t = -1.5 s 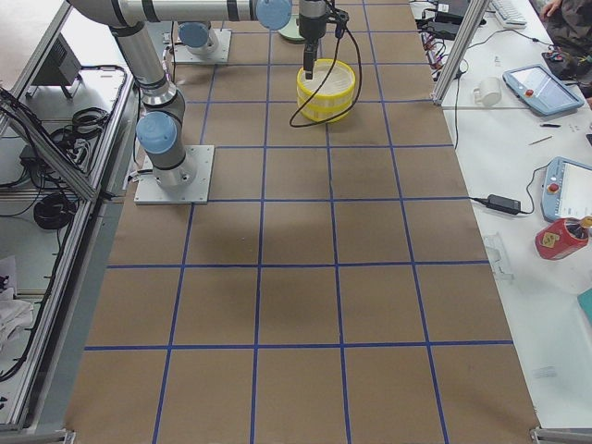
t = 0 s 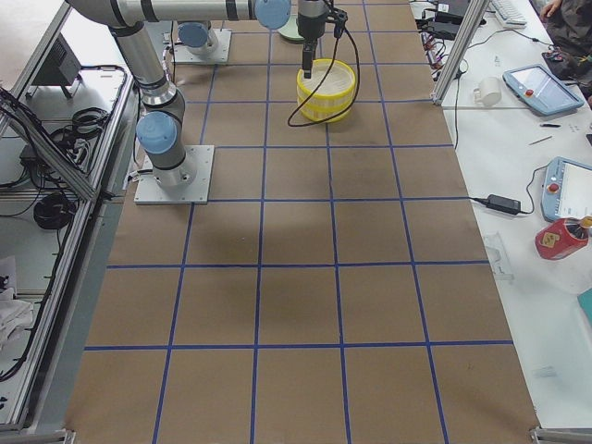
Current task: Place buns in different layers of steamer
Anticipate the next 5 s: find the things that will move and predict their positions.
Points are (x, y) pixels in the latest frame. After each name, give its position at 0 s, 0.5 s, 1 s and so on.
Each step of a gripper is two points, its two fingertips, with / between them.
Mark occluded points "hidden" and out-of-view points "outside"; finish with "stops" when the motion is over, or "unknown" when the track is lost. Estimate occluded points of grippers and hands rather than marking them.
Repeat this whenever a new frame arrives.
robot's left gripper: outside outside outside/(306, 4) (309, 5)/(306, 14) (310, 15)/(307, 23) (310, 21)/(307, 28) (309, 23)/(306, 31) (309, 25)/(305, 32) (307, 28)/(304, 34) (305, 31)/(305, 33) (307, 23)/(307, 24)
robot's right gripper: (312, 62)/(308, 79) (312, 62)/(308, 79) (312, 62)/(308, 79) (312, 62)/(308, 79) (312, 62)/(308, 79) (312, 62)/(308, 79) (318, 67)/(314, 83) (330, 71)/(325, 87) (332, 70)/(327, 87) (323, 67)/(317, 84) (321, 65)/(316, 83)

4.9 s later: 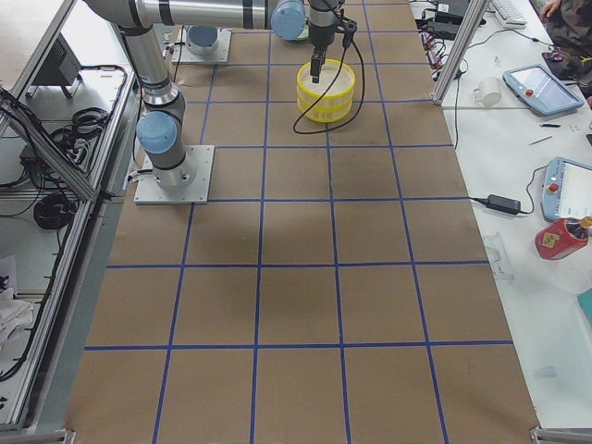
yellow steamer layer with white liner: (326, 83) (326, 83) (326, 83) (326, 83) (326, 83) (326, 83) (326, 83) (327, 78) (328, 72) (322, 69) (310, 69)
yellow slatted steamer layer: (325, 99) (325, 99) (325, 99) (325, 99) (325, 99) (325, 99) (325, 99) (330, 97) (334, 96) stops
robot's left gripper: (307, 26)/(306, 27) (310, 16)/(309, 17) (313, 15)/(312, 16) (313, 17)/(313, 18) (313, 17)/(313, 18) (313, 21)/(313, 22) (311, 23)/(310, 23) (310, 22)/(309, 23) (309, 25)/(309, 25) (307, 34)/(307, 35) (319, 48)/(319, 49)
robot's right gripper: (321, 65)/(316, 83) (322, 65)/(316, 83) (322, 65)/(316, 83) (326, 68)/(320, 86) (333, 83)/(327, 100) (332, 92)/(327, 108) (329, 96)/(325, 109) (326, 100)/(325, 102) (326, 91)/(326, 93) (319, 84)/(319, 86) (309, 91)/(309, 93)

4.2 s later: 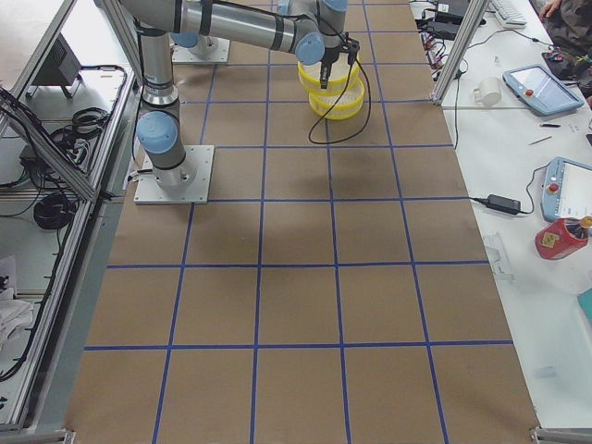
yellow steamer layer with white liner: (328, 69) (317, 69) (306, 70) (297, 72) (294, 72) (292, 73) (294, 73) (300, 73) (314, 73) (331, 68) (338, 67)
robot's left gripper: (308, 28)/(308, 29) (311, 40)/(311, 41) (326, 56)/(326, 57) (338, 75)/(338, 76) (339, 81)/(339, 82) (340, 73)/(339, 79) (340, 72)/(339, 78) (338, 61)/(337, 69) (333, 38)/(329, 47) (325, 13)/(321, 22) (320, 1)/(318, 10)
robot's right gripper: (324, 87)/(323, 89) (316, 86)/(315, 88) (303, 93)/(303, 95) (296, 93)/(296, 95) (290, 93)/(290, 95) (290, 93)/(290, 95) (291, 94)/(290, 95) (294, 93)/(293, 95) (311, 94)/(311, 96) (328, 85)/(328, 87) (336, 82)/(336, 83)

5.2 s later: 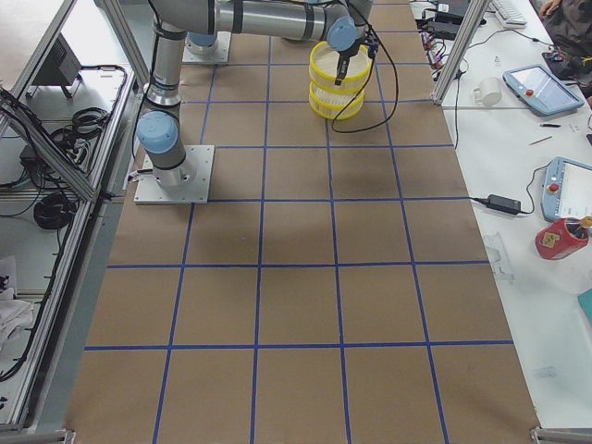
yellow steamer layer with white liner: (340, 67) (338, 73) (337, 78) stops
robot's left gripper: (316, 0)/(315, 8) (307, 5)/(306, 13) (304, 13)/(304, 21) (305, 16)/(304, 24) (304, 18)/(303, 26) (303, 20)/(302, 27) (303, 19)/(302, 26) (302, 23)/(301, 25) (302, 21)/(302, 22) (307, 18)/(307, 19) (315, 19)/(314, 20)
robot's right gripper: (337, 84)/(337, 85) (336, 90)/(336, 92) (335, 94)/(335, 95) (337, 95)/(337, 96) (337, 96)/(337, 97) (337, 97)/(337, 98) (337, 97)/(337, 99) (338, 97)/(337, 99) (340, 94)/(339, 101) (344, 74)/(343, 90) (333, 59)/(330, 76)

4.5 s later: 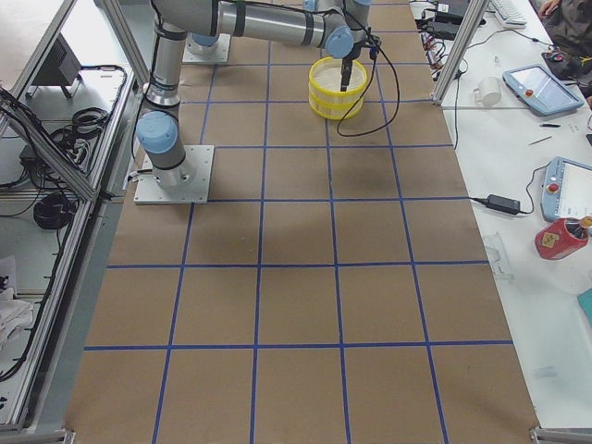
robot's left gripper: (307, 18)/(307, 19) (314, 19)/(314, 19) (316, 27)/(316, 28) (324, 36)/(324, 36) (333, 52)/(333, 52) (340, 67)/(340, 67) (339, 67)/(341, 70) (336, 61)/(338, 65) (330, 39)/(329, 47) (323, 15)/(320, 25) outside/(315, 4)
robot's right gripper: (344, 75)/(343, 91) (334, 60)/(331, 77) (307, 61)/(302, 78) stops

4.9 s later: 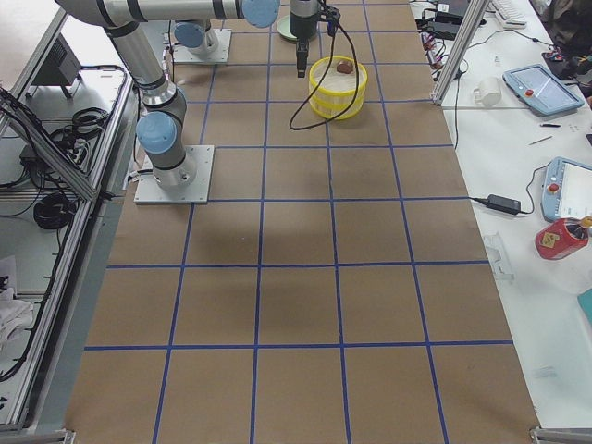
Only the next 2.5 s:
robot's left gripper: outside/(317, 9) outside stops

